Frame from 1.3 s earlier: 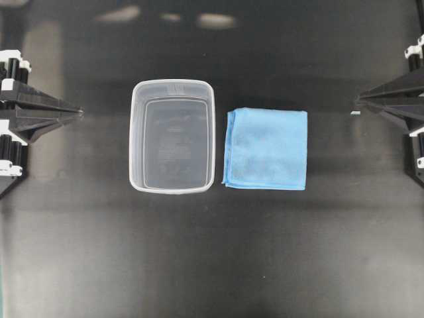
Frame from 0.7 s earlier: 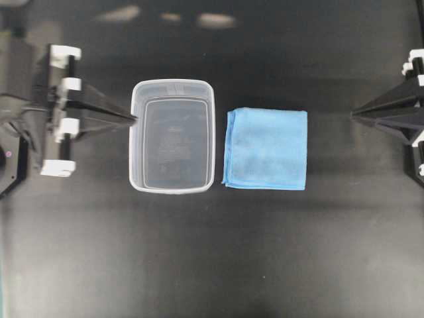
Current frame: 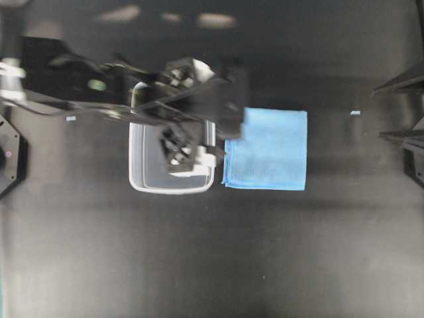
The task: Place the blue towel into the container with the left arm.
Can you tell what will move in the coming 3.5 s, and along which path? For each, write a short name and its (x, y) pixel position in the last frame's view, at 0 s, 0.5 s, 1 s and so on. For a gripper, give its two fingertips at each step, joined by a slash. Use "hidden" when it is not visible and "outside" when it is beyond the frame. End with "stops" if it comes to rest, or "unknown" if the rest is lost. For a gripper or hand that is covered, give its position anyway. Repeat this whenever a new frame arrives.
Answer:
blue towel: (266, 149) (266, 149) (266, 149) (266, 150) (237, 142) (184, 132) (172, 134) (172, 142)
robot's left gripper: (222, 104)/(222, 154) (272, 121)/(267, 163) (269, 130)/(263, 169) (267, 155)/(266, 160) (268, 131)/(267, 137) (187, 117)/(186, 124) (168, 123)/(167, 130) (171, 107)/(167, 144)
robot's right gripper: (388, 136)/(379, 82) (392, 135)/(383, 81) (398, 134)/(389, 79) (402, 133)/(392, 77) (410, 129)/(400, 72) (411, 129)/(400, 72) (409, 130)/(399, 73) (405, 132)/(395, 76)

